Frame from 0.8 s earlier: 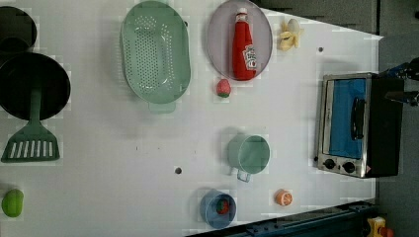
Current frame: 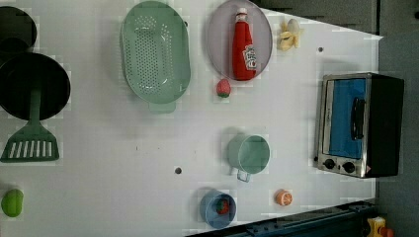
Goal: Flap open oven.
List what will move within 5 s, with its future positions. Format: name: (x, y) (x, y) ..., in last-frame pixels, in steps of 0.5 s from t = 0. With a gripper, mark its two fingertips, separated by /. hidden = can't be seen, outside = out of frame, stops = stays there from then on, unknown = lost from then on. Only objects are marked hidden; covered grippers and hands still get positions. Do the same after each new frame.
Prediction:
blue oven door with black handle: (348, 118) (348, 118) (348, 118) (348, 118) (348, 118) (348, 118) (347, 118) (342, 118) (326, 116) (314, 115) (312, 115)
robot gripper: outside outside (384, 136)/(384, 133) (377, 128)/(378, 126) (365, 129)/(368, 127) (358, 126)/(361, 124) (355, 124)/(358, 122) (343, 121)/(346, 120) (313, 122)/(316, 120) (294, 122)/(298, 121) (292, 113)/(296, 110)

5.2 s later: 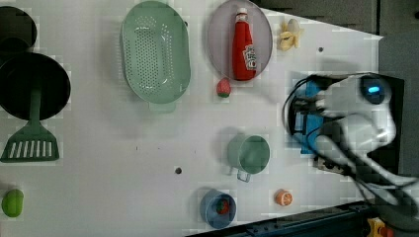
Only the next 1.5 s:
robot gripper: (292, 106)/(295, 103) outside outside (390, 113)/(386, 109)

